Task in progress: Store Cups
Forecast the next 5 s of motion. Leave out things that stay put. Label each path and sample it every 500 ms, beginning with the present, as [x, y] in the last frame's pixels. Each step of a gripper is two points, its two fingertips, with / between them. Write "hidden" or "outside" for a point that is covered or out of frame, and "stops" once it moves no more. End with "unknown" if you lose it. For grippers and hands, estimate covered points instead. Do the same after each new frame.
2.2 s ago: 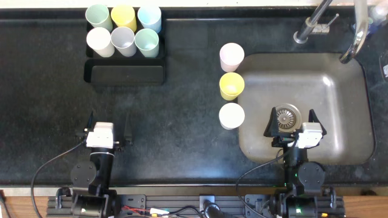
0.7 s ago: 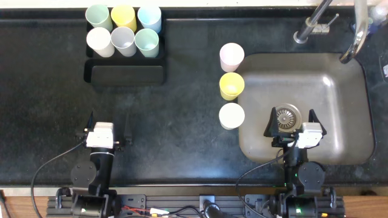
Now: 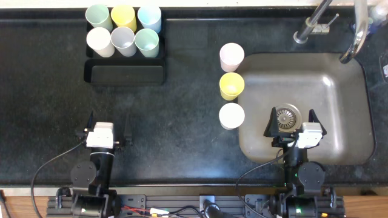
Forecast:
pink cup: [232, 57] [232, 57] [232, 57] [230, 56] [229, 54] [227, 53] [208, 42] [81, 50] [92, 65] stops
robot's left gripper: [93, 111]/[126, 114] [102, 74]/[136, 84] [200, 8]/[233, 17] [204, 48]/[235, 43] [202, 60]/[229, 51] [216, 54]/[217, 53] [191, 41]/[191, 41] [72, 67]/[72, 67] [81, 77]/[81, 76] [82, 76]/[82, 76] [85, 77]/[85, 77]

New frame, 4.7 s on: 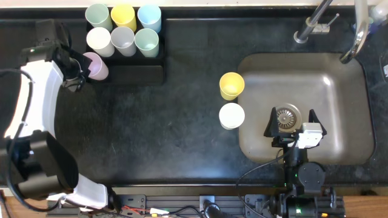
yellow cup: [232, 86] [232, 86] [232, 86] [232, 86] hidden [232, 86] [227, 82] [216, 76] [145, 64] [116, 59] [118, 62]
robot's left gripper: [84, 76]/[84, 76] [85, 77]/[86, 77] [79, 90]/[92, 64] [127, 50]/[154, 33] [210, 88]/[239, 78] [202, 92]/[227, 76] [211, 93]/[221, 87] [206, 82]/[206, 82] [111, 75]/[111, 74] [108, 72]/[108, 72] [112, 73]/[112, 73]

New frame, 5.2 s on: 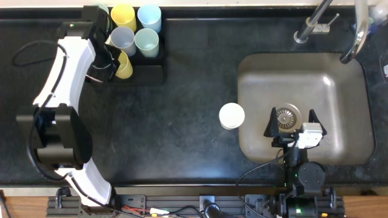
robot's left gripper: [113, 74]/[113, 74] [109, 86]/[120, 62] [83, 88]/[107, 62] [84, 106]/[117, 103] [95, 112]/[127, 113] stops
robot's right gripper: [277, 109]/[312, 111] [277, 109]/[312, 111] [277, 109]/[312, 111] [277, 109]/[312, 111] [277, 109]/[312, 111] [277, 109]/[312, 111] [277, 109]/[312, 111] [275, 114]/[309, 115] [267, 113]/[303, 105] [244, 127]/[270, 110] [239, 119]/[263, 103]

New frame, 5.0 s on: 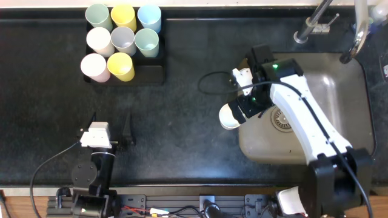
white cup: [232, 116] [216, 86] [201, 56] [169, 59] [155, 64] [155, 66] [153, 66] [151, 66] stops
robot's right gripper: [239, 119]/[263, 103] [249, 112]/[250, 111] [229, 56]/[229, 56] [171, 51]/[171, 51] [164, 53]/[164, 53] [165, 60]/[165, 60] [163, 59]/[163, 59] [158, 67]/[169, 54] [156, 70]/[174, 48] [259, 25]/[301, 13] [279, 76]/[318, 80]

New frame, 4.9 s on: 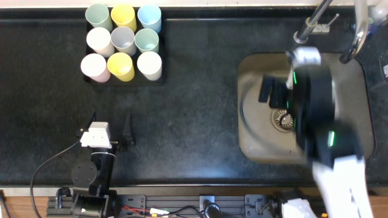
robot's right gripper: [269, 80]/[307, 81] [295, 87]/[335, 96] [288, 99]/[325, 106] [298, 114]/[334, 123] [300, 109]/[336, 121] [293, 108]/[328, 118] [269, 109]/[300, 110] stops

